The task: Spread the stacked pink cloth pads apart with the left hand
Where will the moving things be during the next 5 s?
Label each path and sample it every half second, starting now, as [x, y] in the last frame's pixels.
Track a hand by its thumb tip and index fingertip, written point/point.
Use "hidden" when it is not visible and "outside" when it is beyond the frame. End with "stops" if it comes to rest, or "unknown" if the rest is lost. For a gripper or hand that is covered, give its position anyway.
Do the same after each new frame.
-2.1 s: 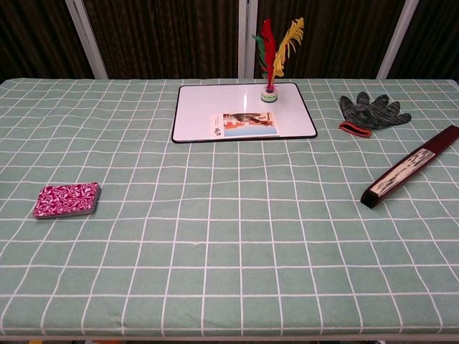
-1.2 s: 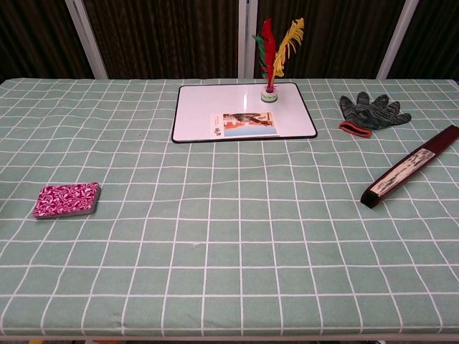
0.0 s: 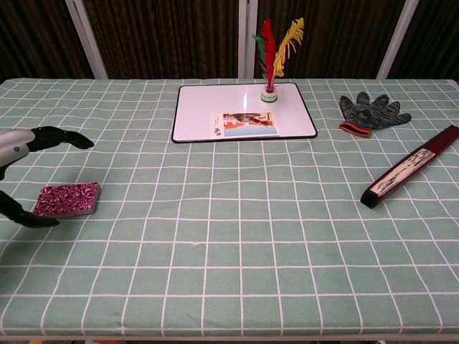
pink patterned card stack: [67, 199] [67, 199] [67, 199] [67, 199] [67, 199] [67, 197] [67, 197] [66, 192] [58, 174] [45, 150] [48, 154]
left robot hand: [58, 222]/[93, 145] [63, 221]/[96, 150] [70, 218]/[100, 153] [62, 220]/[90, 158] [62, 216]/[89, 161] [64, 215]/[87, 165] [65, 214]/[86, 167] [63, 209]/[83, 163] [55, 191]/[73, 145] [43, 164]/[56, 121] [44, 171]/[59, 119]

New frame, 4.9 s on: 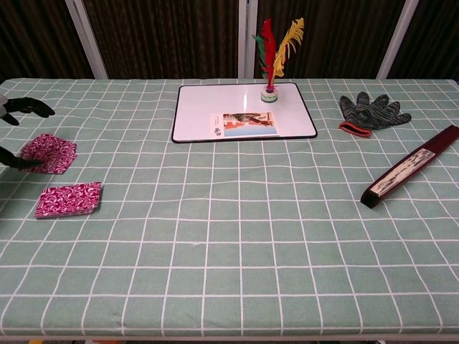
pink patterned card stack: [68, 200] [68, 200] [68, 200] [68, 200] [68, 200] [69, 198] [70, 196] [69, 193] [84, 170] [134, 166] [146, 175]
left robot hand: [42, 163]/[54, 113] [52, 202]/[78, 140] [54, 219]/[80, 158] [58, 222]/[83, 161] [63, 219]/[86, 160] [66, 216]/[87, 162] [67, 213]/[87, 165] [66, 211]/[84, 166] [82, 187]/[98, 143] [130, 181]/[145, 140] [138, 179]/[157, 119]

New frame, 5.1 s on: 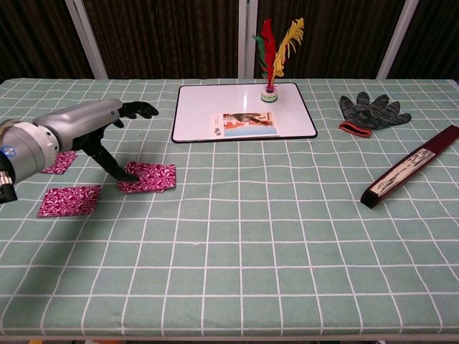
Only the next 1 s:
left robot hand: [138, 179]/[158, 113] [98, 168]/[119, 99] outside

